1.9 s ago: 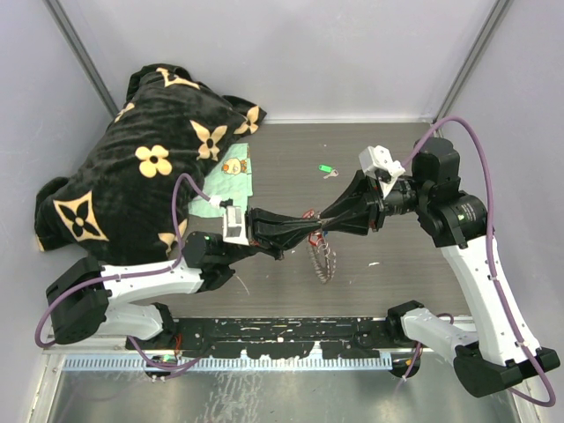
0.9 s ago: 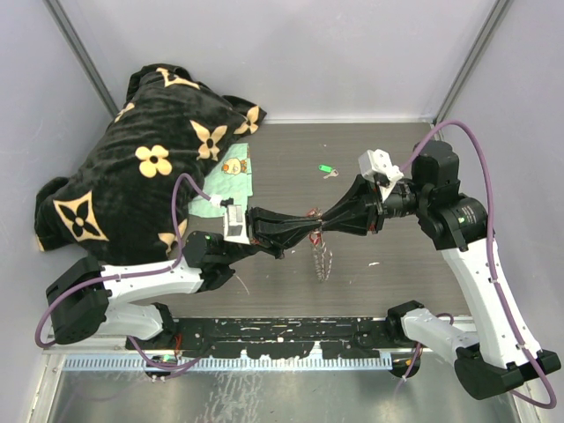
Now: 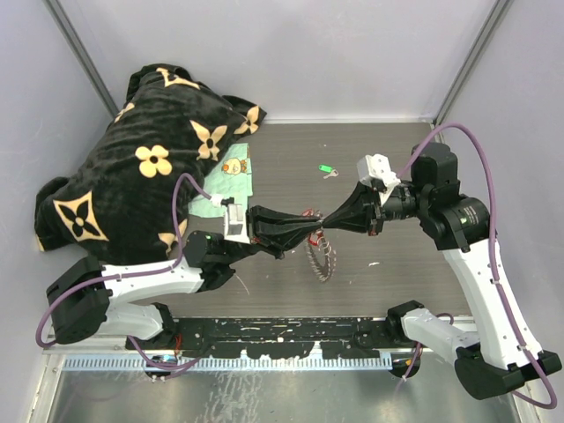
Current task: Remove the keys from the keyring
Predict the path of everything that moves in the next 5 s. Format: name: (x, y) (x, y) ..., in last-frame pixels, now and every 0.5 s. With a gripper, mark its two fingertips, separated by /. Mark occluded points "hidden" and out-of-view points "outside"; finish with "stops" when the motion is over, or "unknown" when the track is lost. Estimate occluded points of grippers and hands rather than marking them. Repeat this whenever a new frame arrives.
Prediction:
large metal keyring with small rings and tagged keys: (320, 249) (331, 251) (353, 266) (352, 268) (350, 270) (347, 272) (345, 273) (341, 268) (325, 248) (309, 238) (306, 237)
robot's left gripper: (320, 219)/(321, 223) (304, 225)/(309, 243) (310, 245)/(312, 251) (330, 249)/(331, 253) (337, 252)/(338, 257) (339, 249)/(341, 254) (342, 250)/(342, 252) (341, 250)/(341, 251) (318, 224)/(318, 225) (300, 212)/(300, 213) (300, 211)/(300, 212)
robot's right gripper: (323, 222)/(323, 222) (332, 227)/(332, 227) (351, 247)/(351, 247) (350, 249)/(350, 249) (347, 250)/(347, 250) (346, 251)/(346, 251) (345, 252)/(345, 252) (344, 256)/(342, 248) (336, 220)/(337, 201) (316, 191)/(315, 185) (309, 203)/(307, 198)

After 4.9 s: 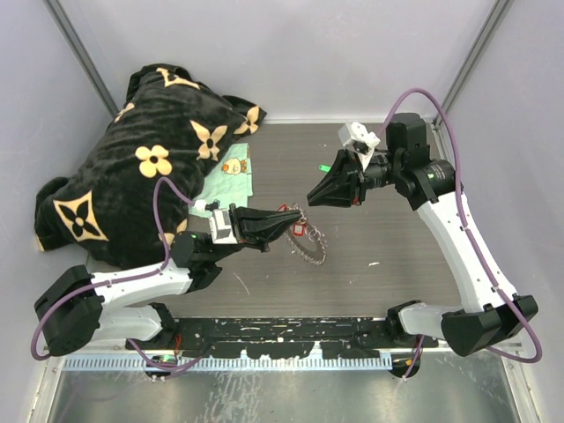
large metal keyring with small rings and tagged keys: (307, 237) (305, 237) (307, 239) (310, 243) (321, 255) (326, 264) (326, 266) (326, 266) (324, 268) (316, 271) (315, 276)
robot's left gripper: (300, 211)/(300, 212) (300, 210)/(300, 211) (302, 211)/(303, 212) (294, 205)/(299, 217) (295, 241)/(299, 256) (312, 250)/(317, 265) (316, 247)/(321, 261) (321, 251)/(324, 260) (322, 253)/(322, 254) (309, 256)/(310, 257) (302, 257)/(303, 260)
robot's right gripper: (308, 201)/(307, 197) (308, 215)/(306, 208) (306, 217)/(304, 211) (308, 217)/(308, 217) (323, 235)/(323, 235) (327, 238)/(327, 238) (326, 241)/(326, 241) (327, 245)/(327, 245) (328, 246)/(328, 246) (323, 251)/(323, 251) (320, 257)/(320, 257)

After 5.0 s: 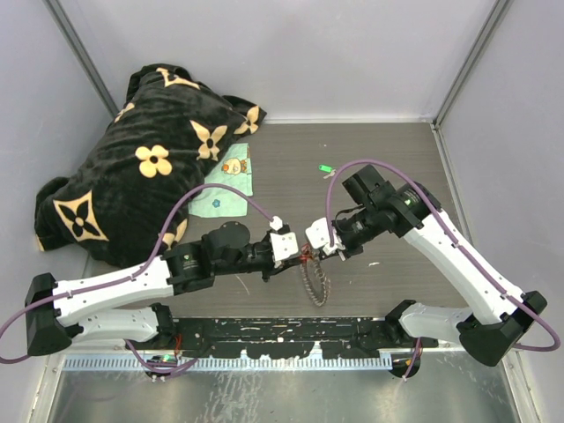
robot's left gripper: (302, 257)/(302, 260) (302, 258)/(302, 260) (306, 260)/(307, 261) (306, 253)/(306, 255) (306, 250)/(307, 251) (306, 250)/(307, 251) (309, 249)/(310, 251) stops
robot's right gripper: (320, 257)/(320, 257) (317, 261)/(317, 261) (317, 258)/(317, 258) (319, 253)/(319, 252) (320, 252)/(319, 248) (322, 258)/(320, 251) (320, 259)/(318, 251) (319, 257)/(318, 250) (319, 253)/(319, 253) (328, 247)/(328, 247) (326, 249)/(326, 249)

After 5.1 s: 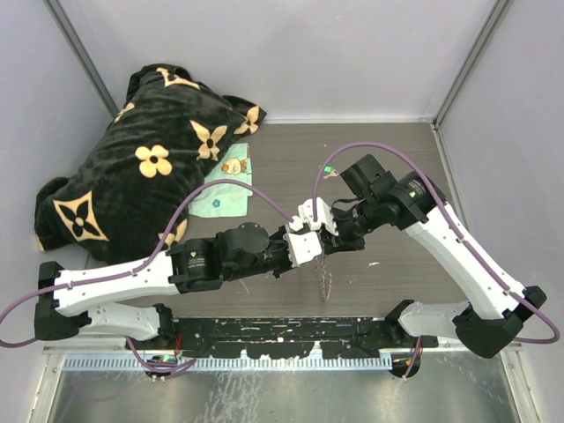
large metal keyring with small rings and tagged keys: (324, 273) (312, 271) (301, 270) (313, 275) (323, 277) (322, 274) (318, 273) (321, 268) (321, 265) stops
robot's right gripper: (326, 252)/(326, 251) (327, 257)/(325, 245) (321, 256)/(318, 246) (319, 257)/(316, 248) (319, 258)/(316, 249) (319, 258)/(317, 251) (321, 257)/(319, 249) (320, 253)/(320, 253) (320, 246)/(320, 246) (326, 241)/(326, 241) (328, 253)/(327, 251)

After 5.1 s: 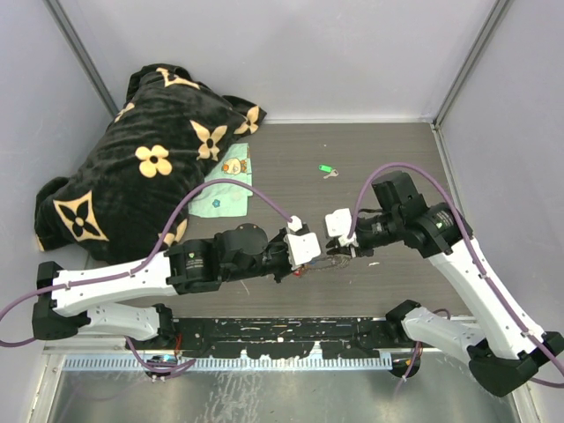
large metal keyring with small rings and tagged keys: (323, 263) (315, 277) (311, 278) (314, 278) (314, 278) (314, 278) (313, 277) stops
robot's right gripper: (327, 252)/(326, 247) (322, 249)/(320, 239) (320, 260)/(317, 251) (323, 257)/(321, 244) (324, 260)/(322, 250) (323, 263)/(321, 255) (321, 256)/(321, 255) (321, 256)/(321, 256) (320, 253)/(320, 253) (318, 256)/(318, 256) (322, 250)/(322, 250)

